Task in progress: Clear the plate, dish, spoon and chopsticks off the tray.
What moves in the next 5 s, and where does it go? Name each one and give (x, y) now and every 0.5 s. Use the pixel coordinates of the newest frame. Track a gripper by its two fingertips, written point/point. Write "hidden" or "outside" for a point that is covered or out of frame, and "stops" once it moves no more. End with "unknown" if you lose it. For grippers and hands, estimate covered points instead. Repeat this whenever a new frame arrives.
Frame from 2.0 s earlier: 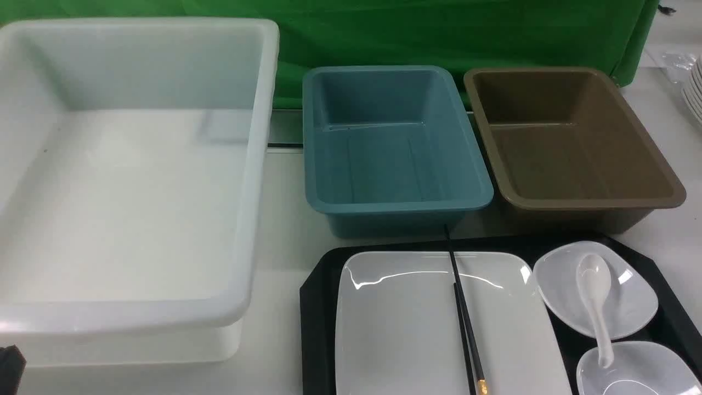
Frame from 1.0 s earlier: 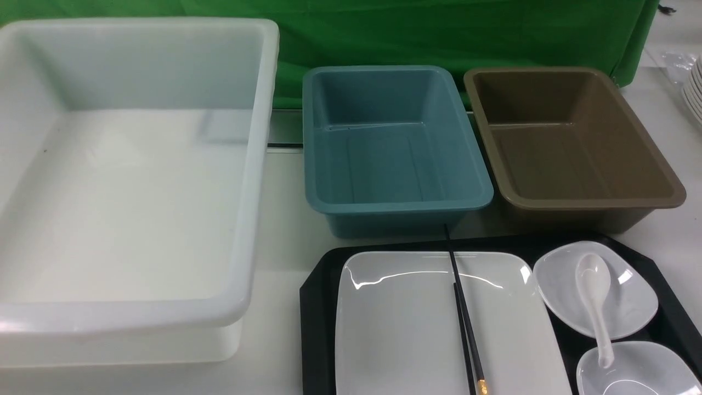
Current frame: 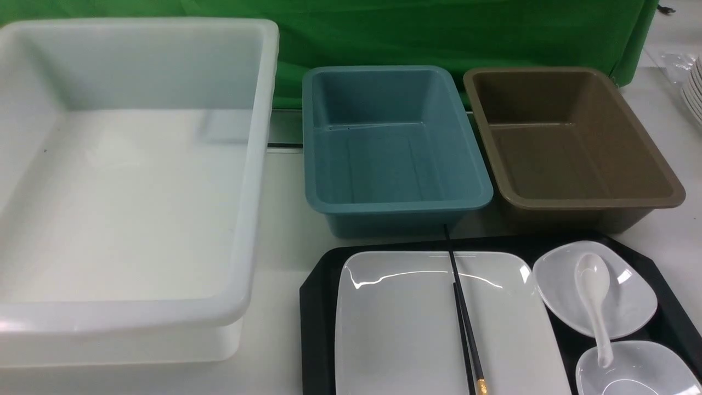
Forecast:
pair of black chopsticks: (466, 326) (466, 326) (466, 326) (473, 318) (479, 310) (494, 281) (541, 169) (564, 98) (555, 114) (550, 131) (544, 148)
robot's left gripper: outside outside outside outside outside outside outside/(0, 303) outside/(0, 303) outside/(0, 301) outside/(1, 309) outside/(0, 319)
robot's right gripper: outside (615, 245)/(625, 242) (446, 315)/(491, 297) (448, 336)/(467, 328) (452, 317)/(462, 313) (457, 284)/(463, 281) (527, 117)/(534, 116) (562, 51)/(568, 50) (553, 94)/(563, 93) (568, 83)/(589, 84) (589, 177)/(635, 178)

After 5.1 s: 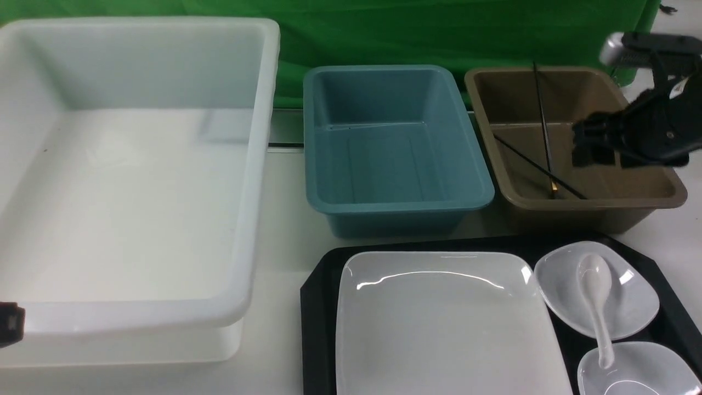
pair of black chopsticks: (543, 151) (549, 150) (555, 149) (558, 150) (553, 157) (547, 164) stops
white soup spoon: (596, 301) (598, 306) (599, 311) (601, 315) (601, 315) (601, 315) (601, 315) (601, 315) (590, 312) (519, 220) (398, 137)
small white dish: (596, 290) (598, 295) (601, 301) stops
robot's left gripper: outside/(0, 318) outside/(0, 315) outside/(1, 299) outside/(1, 299) outside/(1, 299) outside outside outside/(1, 289) outside/(1, 296) stops
robot's right gripper: (584, 144)/(630, 146) (533, 132)/(575, 129) (541, 158)/(558, 156) (562, 131)/(568, 130) (556, 150)/(586, 144) (627, 107)/(629, 107) (688, 149)/(690, 149) (585, 296)/(623, 294) (586, 305)/(598, 304) (513, 176)/(521, 176) (392, 114)/(403, 115)

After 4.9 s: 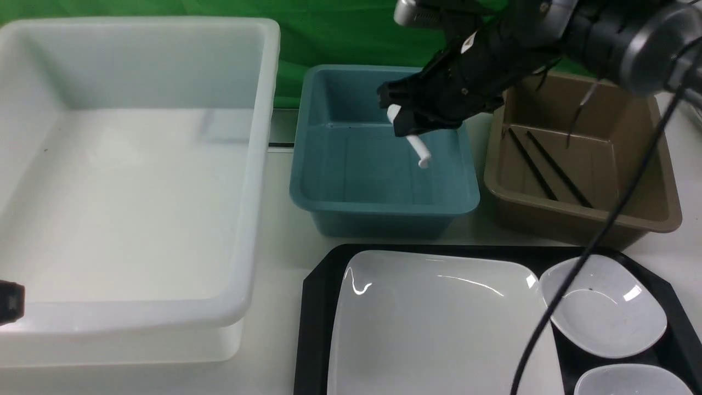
white soup spoon: (407, 133) (360, 155) (341, 163) (341, 163) (341, 163) (341, 163) (341, 163) (341, 163) hidden (341, 163) (341, 163)
small white dish: (636, 394) (636, 394) (636, 394) (636, 394) (636, 369) (635, 338) (344, 77) (125, 172) (165, 258) (169, 280) (169, 280)
robot's left gripper: outside/(1, 294) outside/(1, 309) (9, 308)/(12, 308) (13, 298)/(16, 299) (13, 301)/(16, 301) (13, 301)/(16, 301) outside outside outside outside (4, 269)/(7, 269)
robot's right gripper: (402, 104)/(410, 105) (454, 123)/(464, 120) (588, 276)/(598, 273) outside outside (593, 330)/(599, 326) (341, 51)/(346, 46) (109, 153)/(114, 147) (131, 238)/(139, 229) (139, 218)/(173, 184) outside

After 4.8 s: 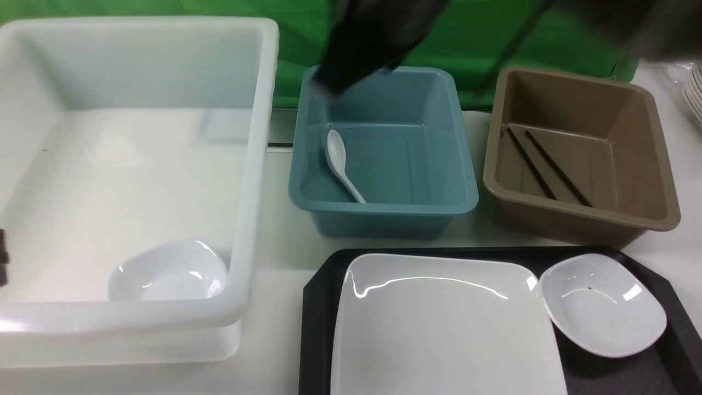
small white dish: (603, 305) (603, 305) (603, 305) (614, 297) (627, 311) (468, 145) (247, 127) (149, 212) (155, 263) (156, 280) (156, 280)
robot's left gripper: outside (10, 269)/(13, 269) (12, 269)/(15, 268) (12, 269)/(15, 268) (12, 268)/(15, 268) (13, 258)/(15, 258) outside outside outside outside (18, 213)/(20, 213)
robot's right gripper: (342, 30)/(346, 26) (625, 226)/(646, 211) (573, 338)/(613, 309) (563, 325)/(589, 301) (580, 309)/(586, 304) (526, 142)/(531, 139) (196, 64)/(201, 59) (106, 202)/(111, 197) (119, 241)/(132, 226) (134, 242)/(157, 215) outside

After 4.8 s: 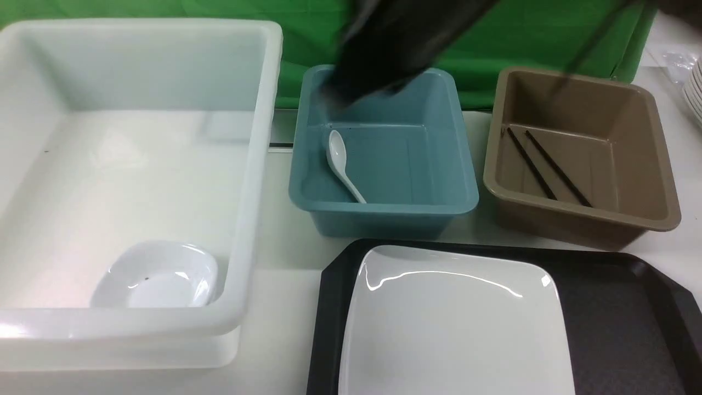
large white square plate: (456, 337) (455, 337) (455, 338) (467, 340) (499, 346) (531, 351) (531, 351) (531, 351) (531, 351) (532, 349) (535, 342)
robot's left gripper: outside (92, 225)/(92, 225) (245, 313)/(245, 313) (289, 333)/(289, 333) (296, 329)/(296, 329) (361, 357)/(361, 357) (438, 275)/(446, 278) (410, 256)/(461, 269) (427, 279)/(468, 291) (446, 290)/(472, 299) (458, 296)/(469, 300)
robot's right gripper: (326, 60)/(328, 58) outside (584, 328)/(612, 331) (532, 331)/(570, 331) (572, 334)/(584, 334) (631, 348)/(662, 351) (691, 318)/outside outside outside outside outside

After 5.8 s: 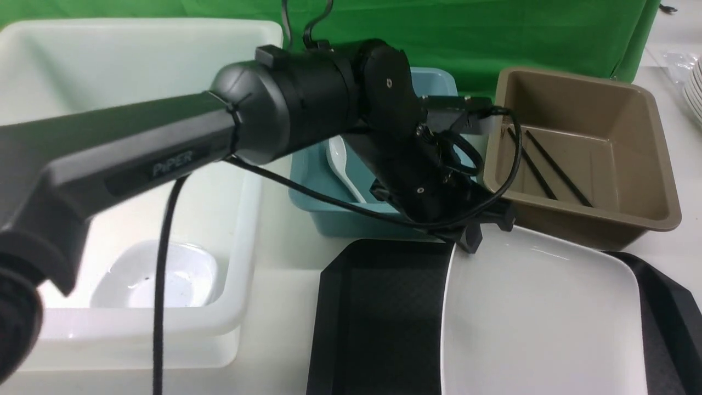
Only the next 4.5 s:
large white square plate: (541, 332) (520, 318) (506, 308) (492, 297) (482, 281) (460, 254) (414, 200) (330, 103) (195, 22) (101, 17)
robot's left gripper: (473, 239)/(475, 240) (458, 214)/(460, 214) (454, 192)/(455, 193) (446, 178)/(448, 179) (436, 151)/(438, 152) (417, 141)/(419, 142) (369, 79)/(371, 79) outside outside outside

